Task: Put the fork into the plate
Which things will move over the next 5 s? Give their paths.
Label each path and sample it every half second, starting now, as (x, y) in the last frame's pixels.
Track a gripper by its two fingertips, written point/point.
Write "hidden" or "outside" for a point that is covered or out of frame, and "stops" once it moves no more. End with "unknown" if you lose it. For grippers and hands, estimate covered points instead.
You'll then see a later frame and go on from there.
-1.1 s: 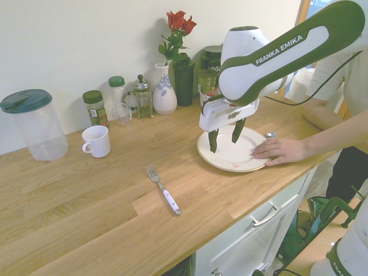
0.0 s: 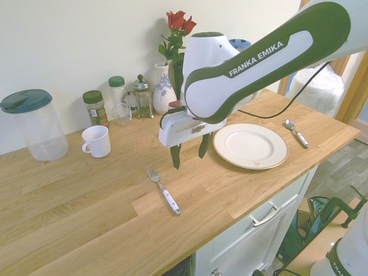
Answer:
white-handled fork: (164, 190) (164, 190) (164, 190) (164, 190) (164, 190) (164, 191) (164, 184) (185, 167) (219, 146) (242, 133) (247, 139)
robot gripper: (177, 168)/(201, 158) (159, 189)/(186, 176) (163, 208)/(189, 191) (163, 212)/(186, 195) (168, 211)/(183, 199) (172, 209)/(180, 202) (175, 201)/(180, 196) (196, 183)/(201, 179) (230, 163)/(235, 159) (252, 148)/(257, 145) (255, 153)/(260, 150)

